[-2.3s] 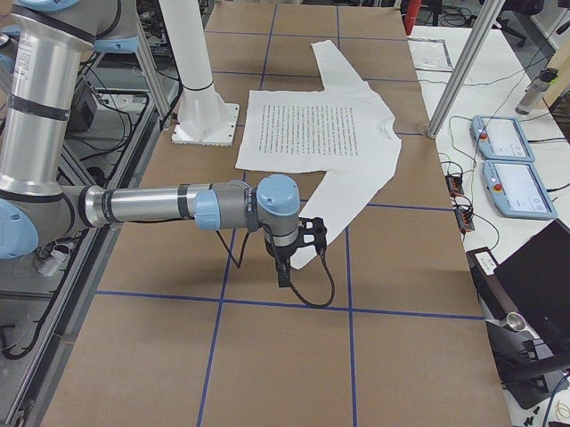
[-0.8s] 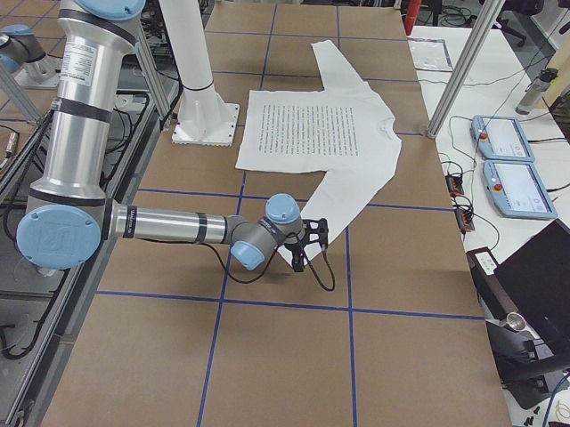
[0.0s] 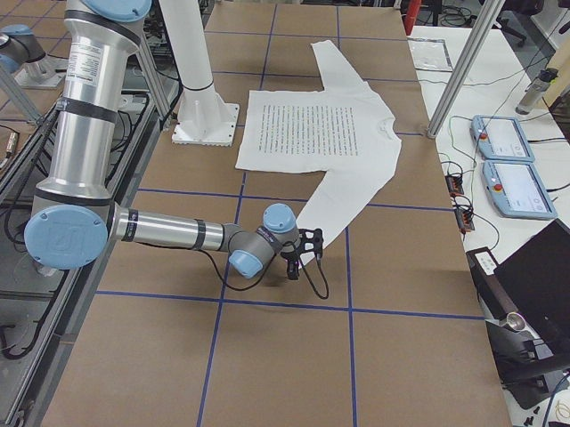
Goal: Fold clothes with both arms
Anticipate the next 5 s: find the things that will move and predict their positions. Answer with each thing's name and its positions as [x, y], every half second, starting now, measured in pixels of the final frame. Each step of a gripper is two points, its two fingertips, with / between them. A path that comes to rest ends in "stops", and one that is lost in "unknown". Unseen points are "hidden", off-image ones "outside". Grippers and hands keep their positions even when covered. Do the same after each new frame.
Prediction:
white long-sleeved shirt with printed text: [325, 142] [325, 142] [325, 142] [325, 142] [325, 140] [325, 136] [324, 132] [323, 129] stops
robot's right gripper: [298, 251]/[297, 274] [297, 253]/[296, 274] [298, 255]/[298, 269] [299, 260]/[299, 260] [304, 238]/[304, 238] [324, 181]/[324, 181] [349, 123]/[349, 124] [360, 86]/[360, 87] [357, 77]/[357, 77] [351, 80]/[350, 81] [353, 70]/[351, 77]

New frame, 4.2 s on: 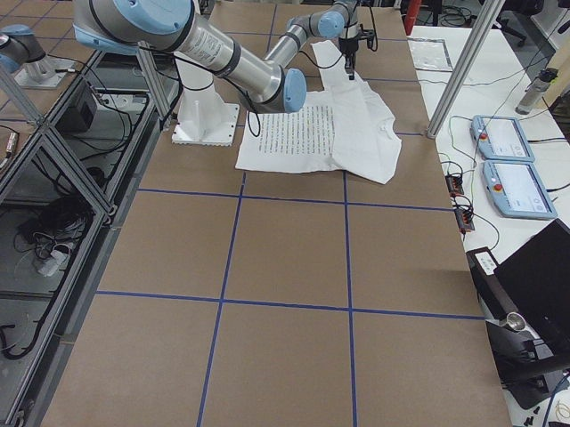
robot's left gripper: outside outside outside outside outside outside/[330, 3] [335, 6]/[329, 13] [332, 19]/[328, 27] [325, 33]/[322, 41] [317, 38]/[314, 46] [315, 42]/[312, 49]
robot's right gripper: [352, 80]/[352, 80] [351, 76]/[351, 78] [357, 67]/[356, 77] [369, 70]/[370, 82] [380, 92]/[385, 107] [375, 144]/[386, 162] [344, 198]/[357, 221] [312, 230]/[321, 258] [308, 233]/[317, 261] stops

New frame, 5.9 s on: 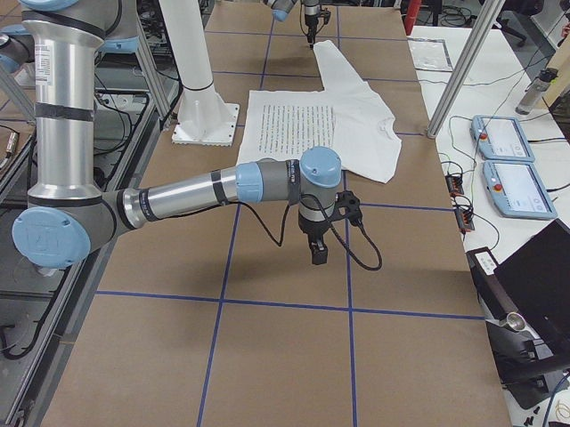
robot's left gripper: [313, 46]/[311, 50] [313, 48]/[312, 48] [320, 40]/[320, 40] [342, 30]/[342, 30] [352, 33]/[352, 33] [345, 64]/[345, 64] [331, 101]/[331, 101] [319, 123]/[318, 125] [316, 109]/[312, 115] [326, 80]/[320, 86] [336, 60]/[328, 67]
robot's right gripper: [307, 233]/[316, 261] [307, 232]/[316, 260] [307, 231]/[316, 259] [307, 230]/[316, 258] [308, 230]/[317, 258] [308, 231]/[317, 259] [307, 232]/[315, 260] [307, 232]/[315, 260] [324, 212]/[331, 239] [339, 161]/[345, 181] [334, 132]/[338, 147]

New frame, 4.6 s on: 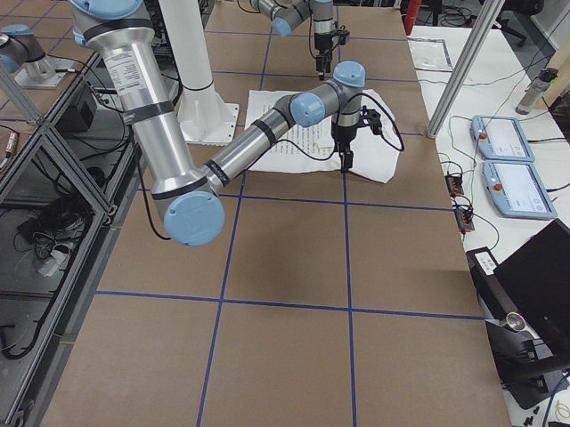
robot's left gripper: [329, 73]/[323, 80] [338, 56]/[330, 63] [341, 47]/[331, 54] stops
robot's right gripper: [337, 149]/[343, 168] [334, 126]/[337, 140] [335, 121]/[337, 131] [334, 126]/[335, 135] [332, 128]/[333, 135] [331, 130]/[332, 136] [331, 133]/[331, 134] [336, 136]/[336, 137] [340, 152]/[340, 152] [342, 159]/[342, 160] [339, 148]/[342, 156]

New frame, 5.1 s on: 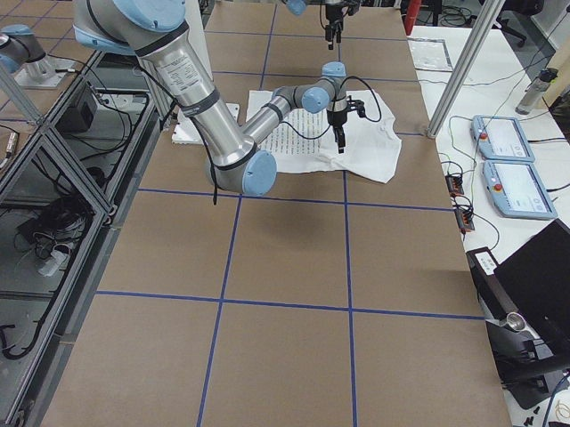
robot's left gripper: [339, 45]/[331, 52] [329, 43]/[324, 49] [305, 58]/[303, 63] [276, 78]/[276, 83] [261, 85]/[260, 91] [255, 89]/[255, 96] [253, 91]/[252, 97] stops
robot's right gripper: [338, 146]/[341, 154] [320, 133]/[321, 148] [288, 126]/[285, 143] [265, 136]/[261, 153] [257, 140]/[253, 157] [257, 140]/[253, 157] [257, 140]/[254, 157] [257, 139]/[254, 156] [257, 139]/[253, 156] [257, 140]/[253, 157] [252, 146]/[248, 164]

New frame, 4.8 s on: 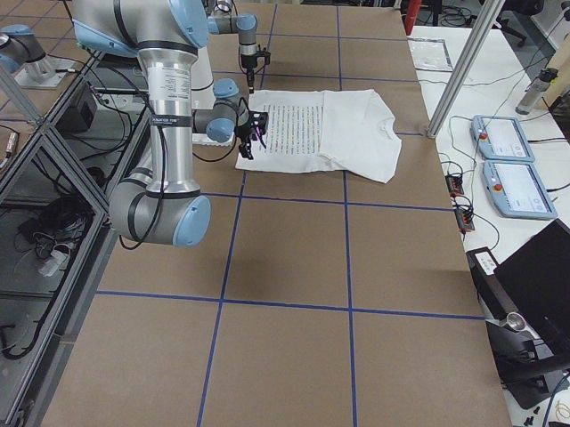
robot's left gripper: [252, 94]/[252, 95] [251, 92]/[251, 93] [251, 93]/[251, 93] [251, 93]/[251, 93] [251, 93]/[251, 93] [251, 92]/[251, 93] [249, 87]/[249, 87] [243, 67]/[243, 67] [253, 48]/[253, 48] [283, 47]/[283, 47] [313, 50]/[313, 50]
robot's right gripper: [255, 143]/[251, 161] [248, 148]/[243, 166] [244, 157]/[241, 167] [245, 158]/[240, 168] [245, 160]/[240, 171] [243, 165]/[242, 167] [239, 160]/[239, 160] [230, 138]/[230, 138] [240, 116]/[240, 116] [276, 114]/[276, 114] [310, 116]/[310, 116]

